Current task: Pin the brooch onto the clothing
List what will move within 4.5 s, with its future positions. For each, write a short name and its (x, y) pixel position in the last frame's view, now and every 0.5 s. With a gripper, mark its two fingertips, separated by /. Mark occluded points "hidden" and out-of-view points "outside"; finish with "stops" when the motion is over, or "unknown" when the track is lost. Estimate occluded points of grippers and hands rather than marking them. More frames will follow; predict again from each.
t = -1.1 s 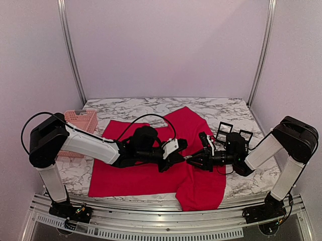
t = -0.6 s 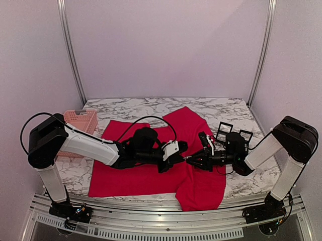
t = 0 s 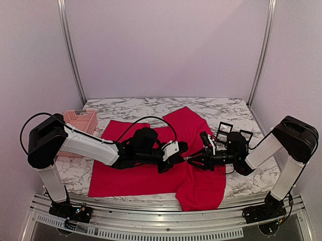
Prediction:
red T-shirt: (164, 160) (164, 160) (164, 160) (164, 160) (164, 159) (160, 153) (159, 152) stops
round green brooch: (188, 158) (189, 163) (192, 165) (192, 165) (192, 160) (191, 154) (191, 152) (192, 154) (193, 157) (193, 157)
round dark blue brooch: hidden hidden hidden (184, 173) (186, 167) (178, 160) (175, 159) (175, 160) stops
robot's left gripper: (184, 161)/(184, 161) (184, 164)/(184, 164) (182, 167)/(182, 168) (180, 163)/(173, 181) (120, 146)/(122, 157) (109, 133)/(109, 146) (122, 118)/(124, 122) (118, 118)/(120, 121) (115, 114)/(117, 118) (109, 93)/(120, 105)
robot's right gripper: (188, 160)/(189, 157) (194, 159)/(194, 154) (195, 155)/(196, 150) (194, 140)/(198, 139) (194, 125)/(199, 125) (197, 117)/(202, 116) (204, 128)/(206, 128) (211, 162)/(211, 162) (213, 166)/(213, 166) (208, 116)/(225, 120)

